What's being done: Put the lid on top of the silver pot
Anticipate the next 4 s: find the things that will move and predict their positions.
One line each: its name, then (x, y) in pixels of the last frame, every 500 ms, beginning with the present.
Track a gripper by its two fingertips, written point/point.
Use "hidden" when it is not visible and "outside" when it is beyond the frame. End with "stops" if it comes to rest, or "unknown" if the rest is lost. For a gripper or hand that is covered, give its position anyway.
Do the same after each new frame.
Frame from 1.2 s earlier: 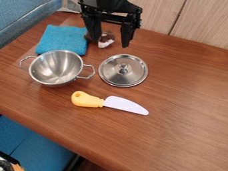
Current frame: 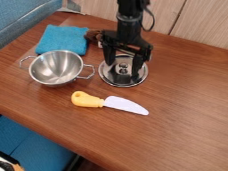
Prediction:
round silver lid: (123, 70) (124, 69) (124, 68) (101, 59) (79, 50) (64, 55) (56, 69) (59, 65) (61, 64)
silver pot with two handles: (56, 68) (56, 68) (56, 68) (56, 68) (56, 68) (56, 68) (56, 69) (60, 66) (62, 64)
black robot gripper: (109, 65)/(135, 74) (115, 67)/(131, 73) (120, 69)/(128, 71) (96, 60)/(105, 62) (73, 50)/(81, 53) (58, 55)/(67, 57) (50, 69)/(60, 70) (49, 64)/(64, 67) (44, 62)/(70, 67)

